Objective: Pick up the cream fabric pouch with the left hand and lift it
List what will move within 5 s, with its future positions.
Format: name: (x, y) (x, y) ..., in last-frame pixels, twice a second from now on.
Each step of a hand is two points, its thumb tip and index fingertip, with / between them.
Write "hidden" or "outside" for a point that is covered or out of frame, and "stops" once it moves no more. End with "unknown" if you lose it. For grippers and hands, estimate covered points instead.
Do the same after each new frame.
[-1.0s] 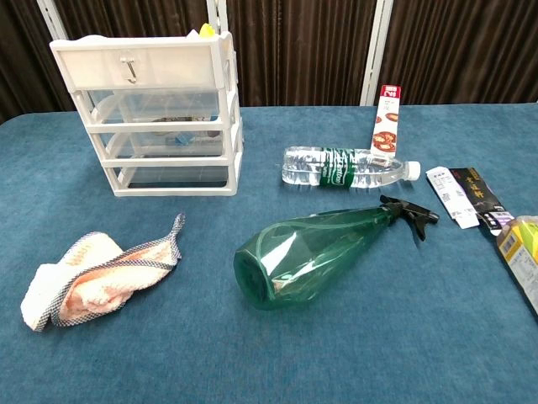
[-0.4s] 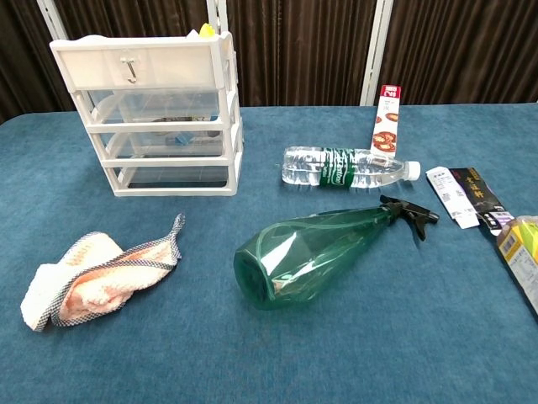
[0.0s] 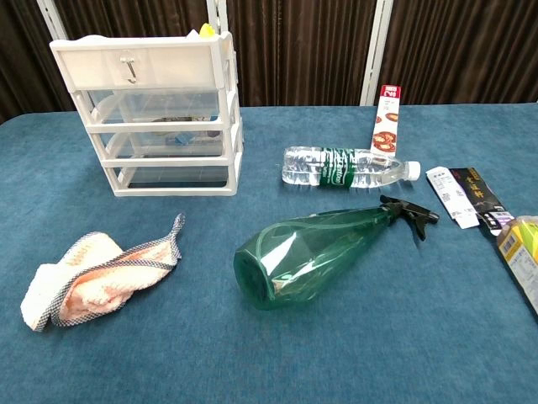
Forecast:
peach towel with checkered trim: (97, 277) (97, 277) (99, 273) (71, 231) (57, 147) (49, 108) (72, 138) (82, 144) (83, 141) (79, 142) (74, 146)
left robot hand: outside (29, 335)/(66, 253) (81, 308)/(95, 252) (74, 250)/(85, 206) (70, 162)/(72, 121) (59, 126)/(52, 84) (89, 147)/(86, 106) (101, 154)/(96, 111) (102, 151)/(97, 109) (97, 152)/(92, 109) (92, 156)/(87, 113)

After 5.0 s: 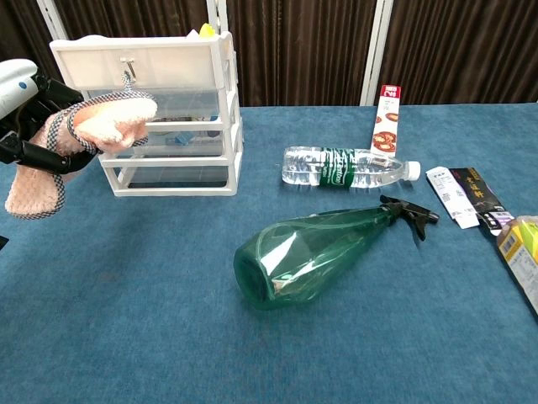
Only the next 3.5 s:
peach towel with checkered trim: (74, 146) (72, 152) (73, 159) (74, 165) (71, 163) (76, 171) (123, 190) (123, 190)
left robot hand: (92, 156)/(87, 113) (89, 162)/(86, 118) (90, 169)/(86, 126) (87, 175)/(83, 134) (80, 172)/(75, 131) (72, 181)/(64, 138) (79, 197)/(65, 124) (56, 189)/(50, 104)

